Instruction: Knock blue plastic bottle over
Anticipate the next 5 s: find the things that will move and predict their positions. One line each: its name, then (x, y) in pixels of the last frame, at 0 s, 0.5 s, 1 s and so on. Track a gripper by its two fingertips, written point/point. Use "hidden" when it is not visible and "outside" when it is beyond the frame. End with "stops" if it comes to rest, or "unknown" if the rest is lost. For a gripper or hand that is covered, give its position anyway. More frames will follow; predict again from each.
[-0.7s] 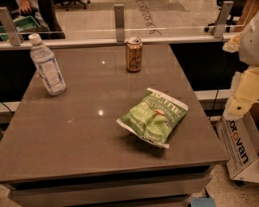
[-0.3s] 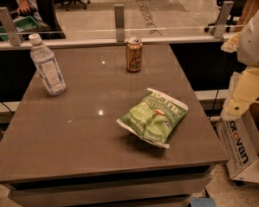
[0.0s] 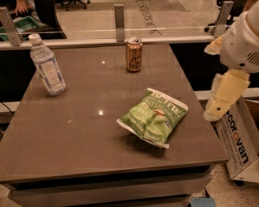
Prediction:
clear plastic bottle with blue label: (49, 68) (49, 68) (49, 68) (49, 68) (49, 68) (49, 68) (49, 68) (48, 68) (46, 68) (47, 63) (54, 50)
robot gripper with yellow fingers: (209, 118)/(205, 51) (165, 117)/(168, 55) (135, 117)/(145, 59) (110, 117)/(127, 63) (94, 117)/(113, 64) (70, 112)/(92, 62) (49, 104)/(75, 59) (32, 95)/(61, 56) (22, 85)/(48, 56) (28, 74)/(37, 61) (36, 61)/(44, 49)

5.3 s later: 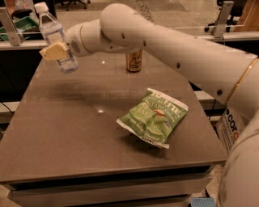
clear plastic bottle with blue label: (58, 41) (63, 35) (68, 30) (71, 63) (78, 95) (81, 99) (81, 102) (78, 102) (76, 102) (78, 105) (78, 105)
robot gripper with yellow fingers: (41, 53)/(48, 41) (51, 51)/(57, 38) (60, 48)/(66, 34) (69, 84)/(72, 68) (81, 116)/(83, 98) (86, 119)/(87, 101) (85, 122)/(86, 103) (82, 123)/(83, 101) (79, 124)/(81, 96) (77, 126)/(83, 82) (84, 120)/(89, 73)

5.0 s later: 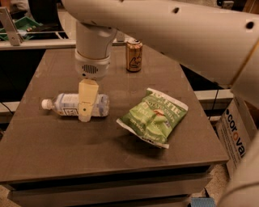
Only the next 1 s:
robot gripper with yellow fingers: (84, 120)/(89, 73) (105, 104)/(109, 58) (127, 94)/(129, 49)

